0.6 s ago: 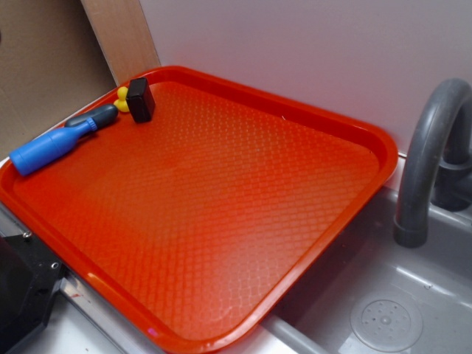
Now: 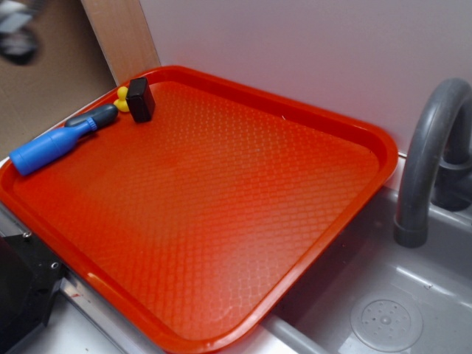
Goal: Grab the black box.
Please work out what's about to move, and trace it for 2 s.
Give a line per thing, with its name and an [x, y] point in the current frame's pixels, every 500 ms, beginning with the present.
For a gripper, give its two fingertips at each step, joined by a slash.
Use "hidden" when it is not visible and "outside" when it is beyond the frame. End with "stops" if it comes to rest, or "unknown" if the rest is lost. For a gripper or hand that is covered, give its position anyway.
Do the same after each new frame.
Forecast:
robot's right gripper: outside/[28, 47] [84, 62]/[132, 60] [92, 74]/[139, 65] [117, 97]/[159, 88] [136, 106]/[165, 103]

